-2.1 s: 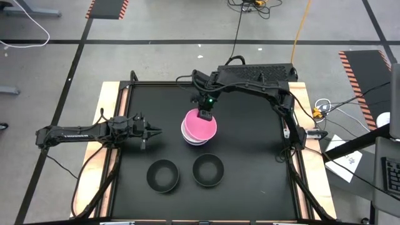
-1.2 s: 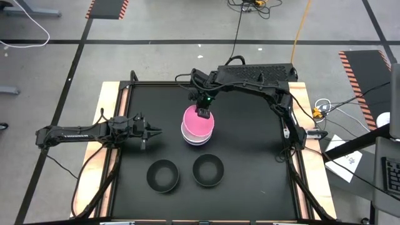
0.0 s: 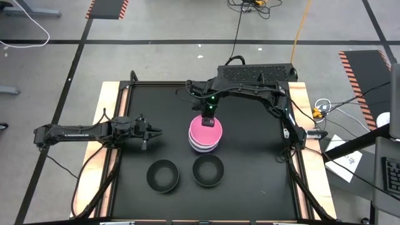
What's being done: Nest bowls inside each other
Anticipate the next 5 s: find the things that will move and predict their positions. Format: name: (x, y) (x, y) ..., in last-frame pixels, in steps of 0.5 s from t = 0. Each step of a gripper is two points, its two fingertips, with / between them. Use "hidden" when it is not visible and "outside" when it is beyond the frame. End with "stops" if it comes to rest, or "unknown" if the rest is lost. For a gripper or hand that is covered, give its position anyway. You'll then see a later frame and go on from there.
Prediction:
pink bowl: (206, 130) (206, 132) (205, 135) (207, 133) (209, 129) (211, 130) (216, 130) (221, 131) (220, 132) stops
white bowl: (204, 134) (204, 137) (204, 138) (206, 135) (208, 131) (210, 132) (214, 133) (219, 133) stops
blue and white bowl: (203, 138) (203, 140) (203, 141) (205, 139) (208, 134) (209, 135) (213, 136) (217, 136) stops
right gripper: (207, 120)/(207, 117) (207, 122)/(207, 119) (207, 125)/(207, 122) (208, 124)/(208, 121) (210, 120)/(211, 117) (213, 120)/(214, 117) (218, 121)/(219, 118) (222, 121)/(223, 118) (221, 122)/(222, 119) stops

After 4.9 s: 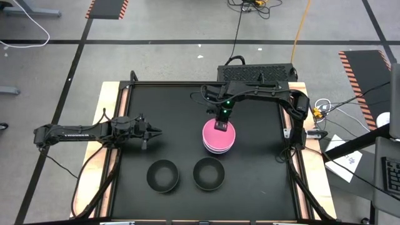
right gripper: (219, 124)/(220, 121) (219, 124)/(220, 121) (218, 126)/(219, 123) (218, 127)/(218, 123) (217, 127)/(218, 123) (217, 128)/(218, 122) (216, 128)/(217, 121) (216, 128)/(217, 122) (216, 129)/(217, 123) stops

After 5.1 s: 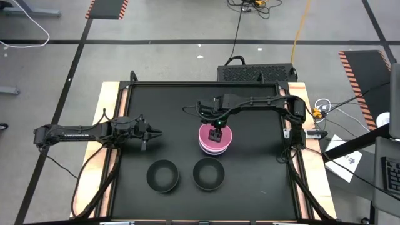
right gripper: (215, 133)/(216, 125) (215, 136)/(216, 128) (215, 132)/(216, 124) (216, 128)/(216, 120) (216, 127)/(217, 119) (216, 127)/(218, 119) (218, 126)/(220, 118) (220, 125)/(221, 118) (220, 126)/(222, 118) stops

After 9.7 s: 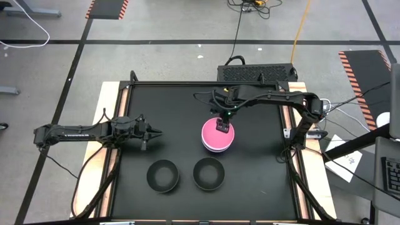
left gripper: (162, 134)/(162, 131) (162, 134)/(162, 131) (162, 134)/(162, 132) (162, 134)/(162, 132) (162, 134)/(162, 131) (164, 128)/(163, 125) (174, 126)/(174, 122) (187, 126)/(188, 121) (206, 128)/(207, 122) (218, 130)/(219, 124) (218, 130)/(219, 125)
right gripper: (218, 125)/(220, 117) (220, 124)/(222, 116) (221, 124)/(223, 117) (222, 124)/(224, 117) (221, 124)/(223, 116) (221, 124)/(223, 116) (223, 122)/(223, 114) (228, 123)/(227, 115) (238, 129)/(238, 121) (246, 135)/(246, 127) (246, 137)/(246, 129)

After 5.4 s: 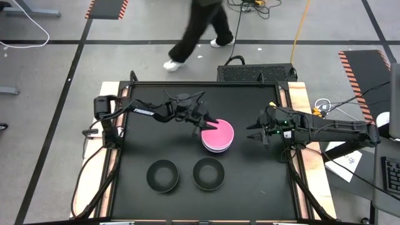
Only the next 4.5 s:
left gripper: (217, 129)/(219, 122) (199, 131)/(200, 124) (186, 133)/(188, 126) (184, 133)/(186, 126) (179, 134)/(181, 127) (169, 135)/(172, 128) (158, 133)/(160, 126) (158, 141)/(160, 134) (155, 151)/(159, 145) (149, 164)/(159, 152)
right gripper: (246, 137)/(246, 128) (241, 138)/(240, 129) (235, 144)/(233, 134) (234, 144)/(232, 133) (239, 141)/(237, 131) (251, 138)/(250, 129) (259, 141)/(256, 132) (253, 145)/(251, 135) stops

